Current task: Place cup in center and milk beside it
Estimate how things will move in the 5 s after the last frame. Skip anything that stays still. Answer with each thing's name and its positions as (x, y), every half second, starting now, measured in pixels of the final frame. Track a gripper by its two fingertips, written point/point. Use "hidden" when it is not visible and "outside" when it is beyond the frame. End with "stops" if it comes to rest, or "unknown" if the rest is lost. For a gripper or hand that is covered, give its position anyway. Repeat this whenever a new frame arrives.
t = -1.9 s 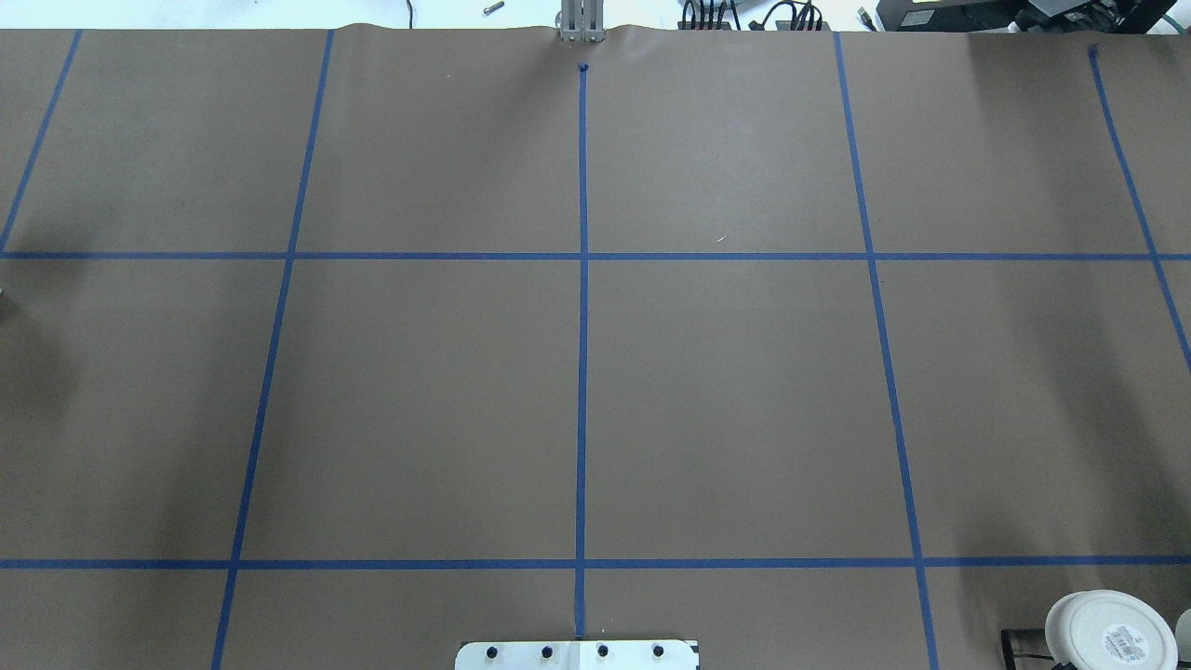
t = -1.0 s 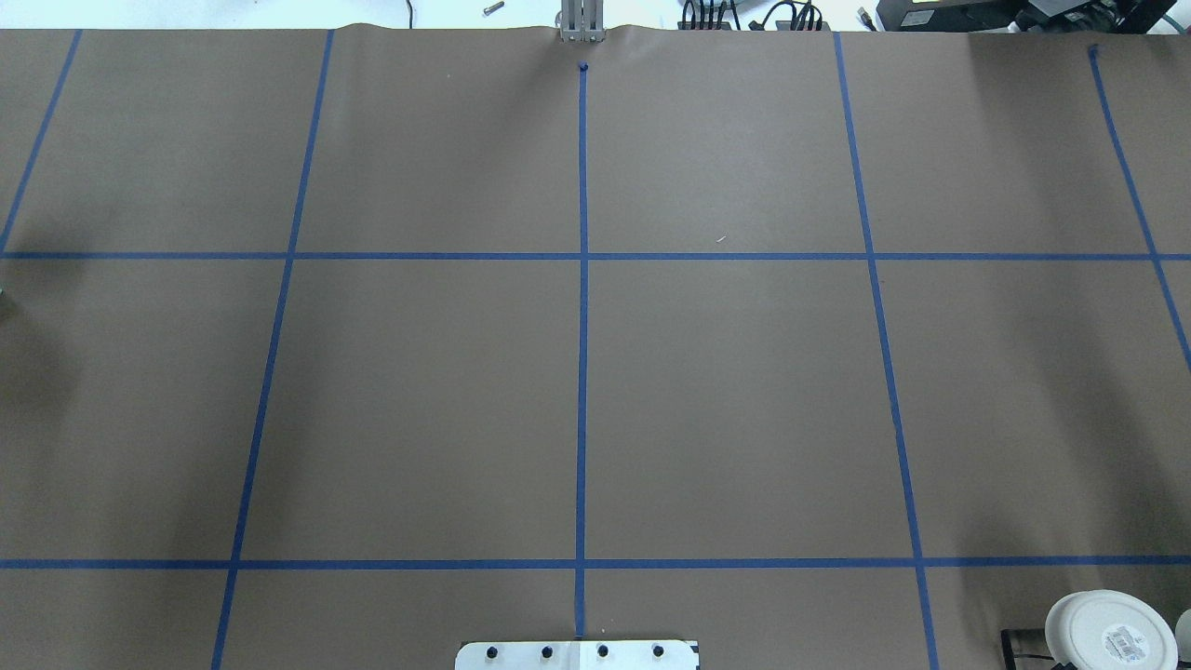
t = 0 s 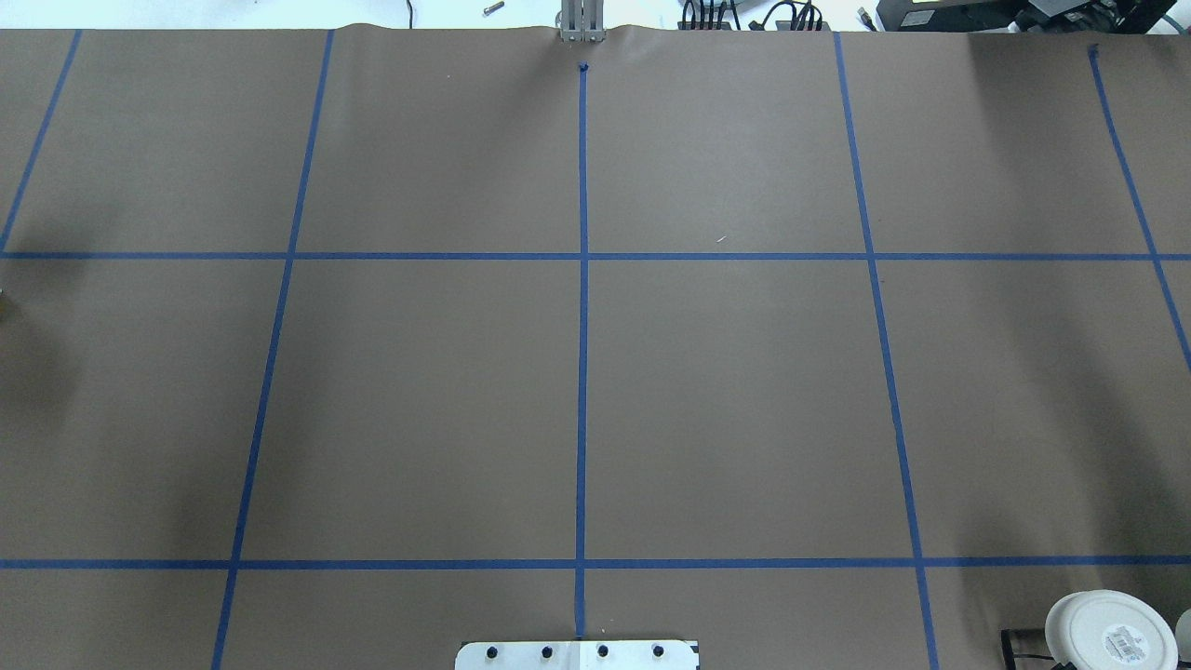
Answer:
white mug: hidden hidden hidden hidden hidden hidden (1070, 187) (891, 206) (705, 304) (599, 369) (575, 381)
right gripper: outside outside outside outside outside outside (1061, 188)/(1080, 180) (875, 196)/(895, 190) (675, 294)/(696, 292) (563, 355)/(582, 355) (535, 340)/(559, 340)

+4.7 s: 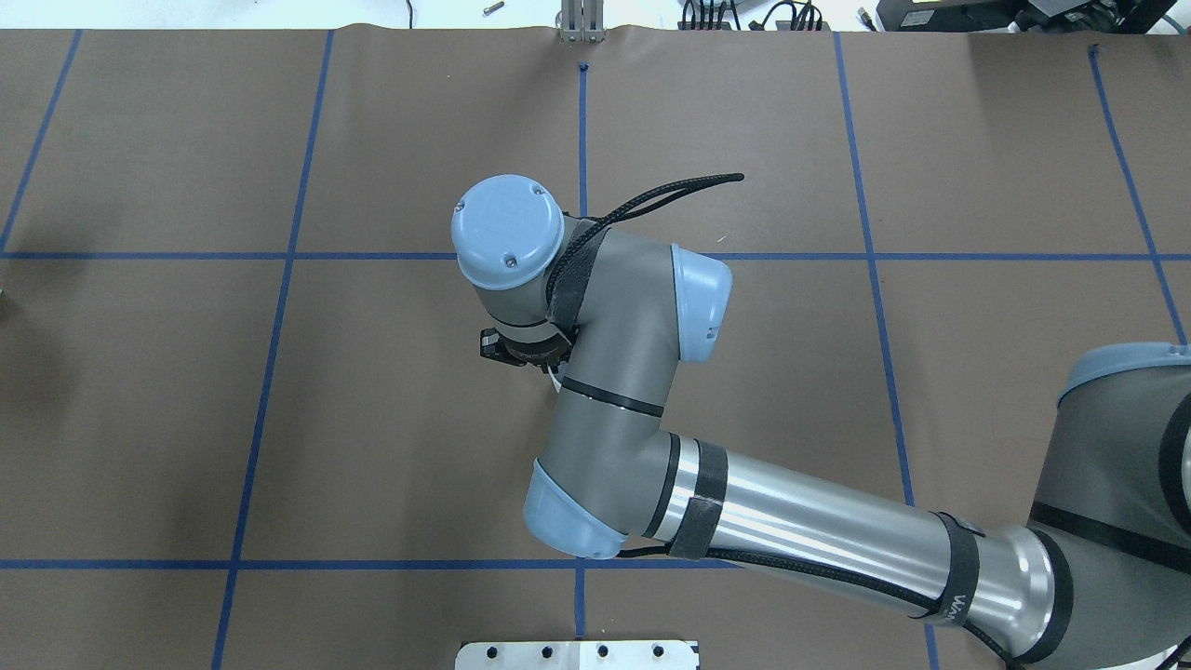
right gripper: (538, 365)/(556, 365) (534, 325)/(560, 325) (530, 285)/(564, 285) (584, 197)/(621, 197) (870, 132)/(890, 118) outside outside outside outside outside outside

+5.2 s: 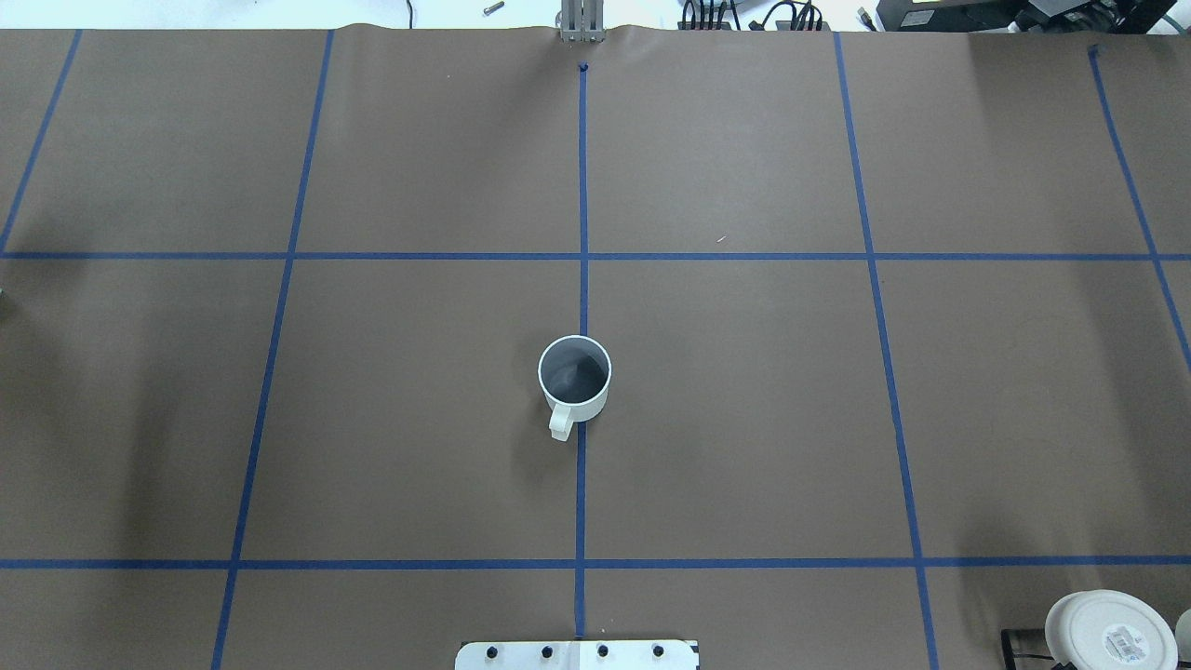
blue and white milk carton: hidden hidden hidden hidden hidden (210, 275) (319, 307) (428, 339) (487, 357) (497, 361) (497, 361)
left gripper: outside outside outside outside outside (182, 238)/(178, 213) (298, 274)/(294, 250) (414, 310)/(411, 287) (475, 329)/(471, 307) (481, 332)/(476, 305) (399, 294)/(395, 259)

